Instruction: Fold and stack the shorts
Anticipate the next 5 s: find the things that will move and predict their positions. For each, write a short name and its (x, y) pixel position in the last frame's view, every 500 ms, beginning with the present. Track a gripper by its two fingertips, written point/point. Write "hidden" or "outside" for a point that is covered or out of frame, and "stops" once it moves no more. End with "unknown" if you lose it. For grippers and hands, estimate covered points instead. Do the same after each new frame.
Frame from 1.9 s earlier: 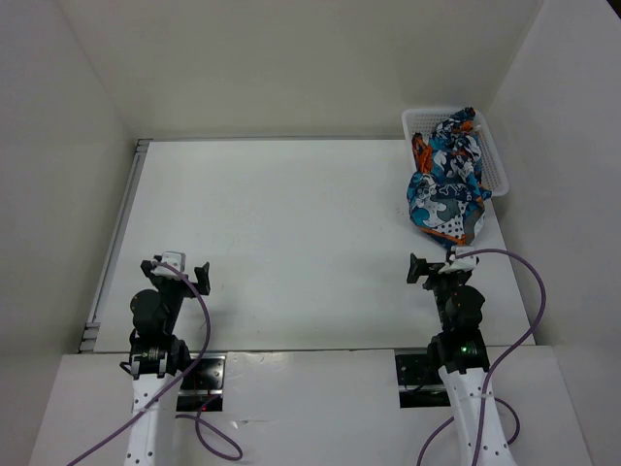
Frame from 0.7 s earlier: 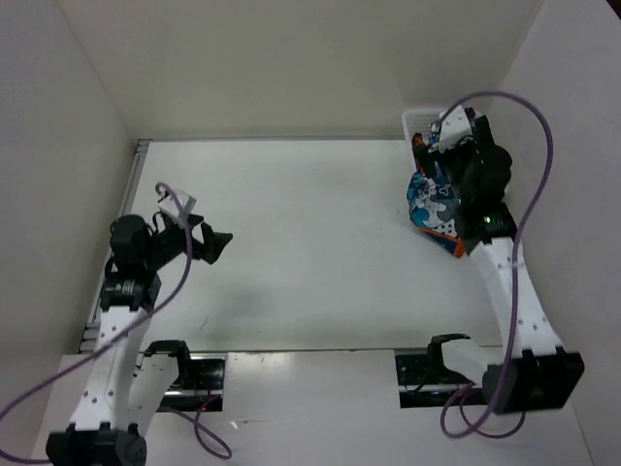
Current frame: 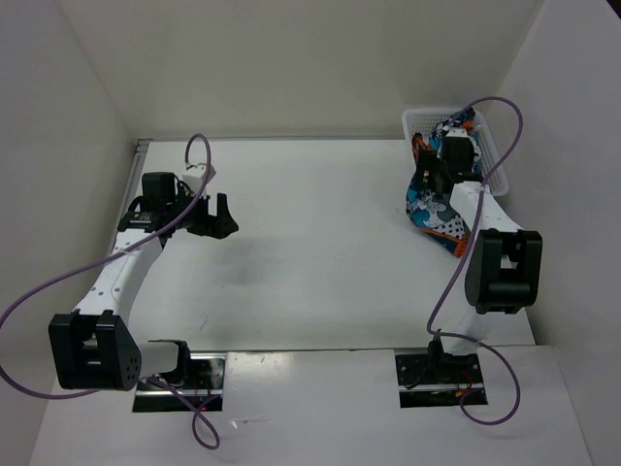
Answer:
patterned blue and orange shorts: (447, 183) (447, 183) (437, 145) (339, 141) (269, 229) (269, 229) (269, 229) (266, 229) (263, 227) (264, 154) (263, 160)
robot's left gripper: (212, 220)/(237, 227) (215, 223)/(240, 230) (214, 221)/(239, 229) (201, 214)/(228, 222) (168, 217)/(201, 220) (163, 245)/(194, 242) (165, 235)/(192, 230) (176, 227)/(183, 226) (180, 232)/(180, 232) (139, 113)/(139, 113) (166, 200)/(166, 200)
robot's right gripper: (421, 181)/(451, 184) (422, 187)/(422, 187) (441, 99)/(441, 99) (310, 54)/(342, 43) (303, 181)/(329, 166) (301, 287)/(306, 257) (294, 305)/(294, 273) (288, 304)/(288, 288) (288, 288)/(288, 288) (327, 103)/(327, 103) (358, 203)/(358, 203)

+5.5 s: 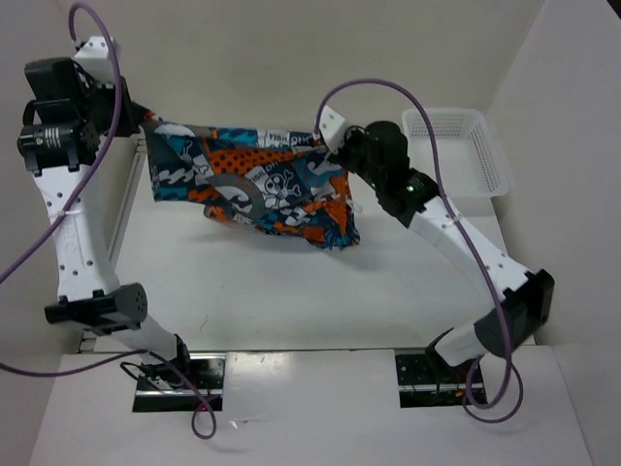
patterned blue and orange shorts: (262, 183) (243, 106) (234, 120) (250, 182) (270, 224) (268, 214) (270, 223) (273, 236) (279, 242) (282, 248) (281, 249)
robot's left gripper: (141, 115)/(141, 115) (108, 65)/(108, 65) (55, 34)/(55, 34) (100, 29)/(100, 29) (199, 122)/(199, 122) (182, 101)/(182, 101) (209, 150)/(209, 150) (224, 223)/(224, 223) (219, 293)/(231, 297) (205, 272)/(225, 276) (195, 245)/(217, 244)
robot's right gripper: (339, 137)/(339, 137) (343, 51)/(343, 51) (344, 65)/(344, 65) (332, 118)/(332, 118) (343, 160)/(343, 160) (348, 143)/(348, 143) (358, 175)/(358, 175) (365, 185)/(365, 185) (362, 212)/(382, 188) (368, 184)/(390, 176) (351, 210)/(374, 206)

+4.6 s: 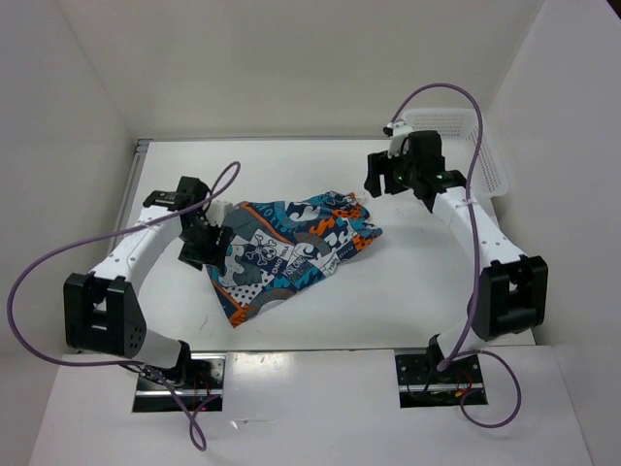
patterned blue and orange shorts: (281, 249) (281, 249) (280, 250) (276, 262) (276, 262) (276, 262) (276, 262) (276, 262) (277, 259) (277, 238) (272, 221)
robot's left gripper: (203, 268)/(223, 272) (196, 246)/(218, 245) (213, 245)/(216, 245) (211, 225)/(217, 225) (188, 257)/(204, 256) (171, 292)/(198, 299) (185, 303)/(208, 314) (198, 302)/(201, 303) (202, 292)/(202, 292) (193, 225)/(193, 225) (186, 166)/(186, 166)
robot's right gripper: (366, 185)/(389, 178) (349, 211)/(372, 207) (349, 208)/(349, 208) (356, 237)/(369, 235) (361, 248)/(378, 241) (358, 276)/(363, 248) (370, 300)/(367, 271) (366, 294)/(365, 281) (365, 283)/(365, 283) (355, 235)/(355, 235) (352, 155)/(352, 155)

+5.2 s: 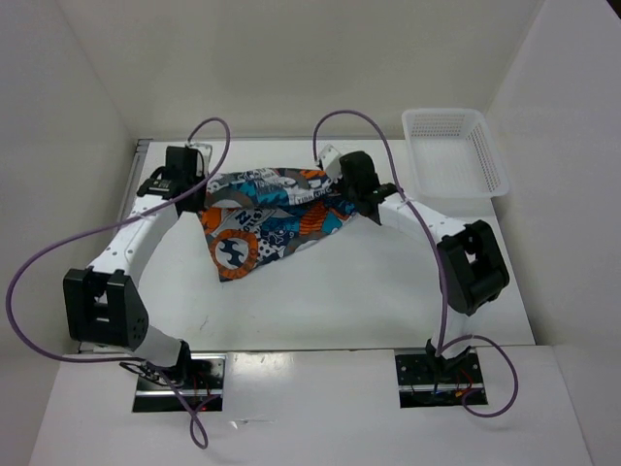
patterned blue and orange shorts: (269, 215) (272, 222) (273, 222) (276, 221) (273, 222) (271, 226) (285, 238) (279, 251) stops
robot's left gripper: (196, 204)/(196, 204) (223, 279)/(223, 279) (223, 283)/(237, 291) (223, 281)/(237, 291) (221, 288)/(221, 288) (220, 287)/(220, 287) (211, 281)/(211, 281) (201, 301)/(201, 301) (200, 299)/(200, 299) (201, 298)/(201, 298) (191, 296)/(210, 307)
robot's right gripper: (355, 185)/(355, 185) (356, 205)/(356, 205) (354, 216)/(363, 202) (358, 195)/(373, 188) (344, 204)/(365, 202) (347, 214)/(350, 214) (367, 247)/(369, 246) (380, 222)/(403, 208) (347, 226)/(364, 220) (358, 215)/(358, 215) (347, 211)/(372, 207)

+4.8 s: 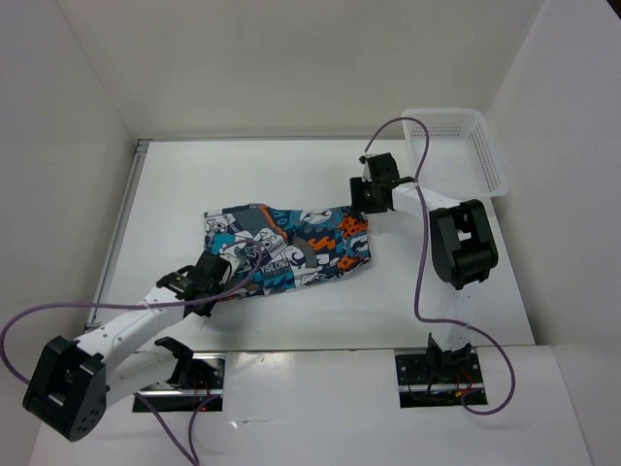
patterned blue and orange shorts: (279, 249) (278, 250) (278, 250) (277, 250) (277, 248) (278, 248) (278, 247) (282, 244) (299, 229) (313, 222) (317, 222)
robot's left gripper: (198, 303)/(200, 304) (196, 247)/(220, 256) (198, 227)/(220, 229) (210, 233)/(218, 234) (208, 230)/(210, 230) (203, 231)/(219, 232) (195, 234)/(214, 236) (205, 251)/(219, 251) (241, 233)/(241, 233) (255, 204)/(273, 210) (324, 230)/(338, 245)
robot's right gripper: (353, 211)/(368, 210) (354, 200)/(378, 191) (360, 254)/(380, 246) (359, 258)/(368, 256) (367, 253)/(367, 253) (360, 252)/(377, 244) (356, 251)/(376, 248) (364, 247)/(365, 247) (376, 231)/(376, 231) (392, 205)/(392, 205) (394, 204)/(394, 204)

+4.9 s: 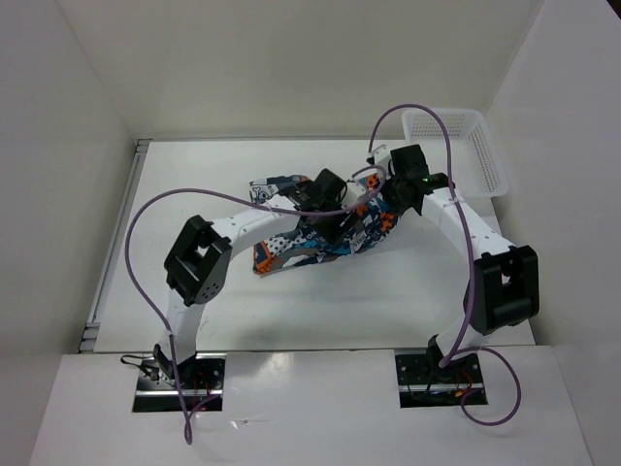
patterned blue and orange shorts: (316, 221) (318, 228) (318, 230) (314, 229) (299, 229) (289, 230) (287, 230) (287, 229) (289, 229) (288, 227) (285, 225)
robot's left gripper: (326, 225)/(341, 240) (325, 253)/(338, 266) (286, 216)/(304, 228) (260, 230)/(270, 235) (275, 220)/(278, 221) (263, 216)/(272, 219) (232, 210)/(249, 211) (245, 201)/(266, 203) (264, 218)/(270, 219) (257, 199)/(262, 200) (241, 199)/(261, 204)
robot's right gripper: (394, 204)/(394, 204) (394, 205)/(394, 205) (396, 203)/(396, 203) (375, 193)/(375, 193) (298, 214)/(298, 214) (276, 224)/(277, 221) (258, 226)/(266, 208) (297, 247)/(305, 228) (317, 264)/(318, 262) (316, 263)/(316, 263) (305, 246)/(310, 236)

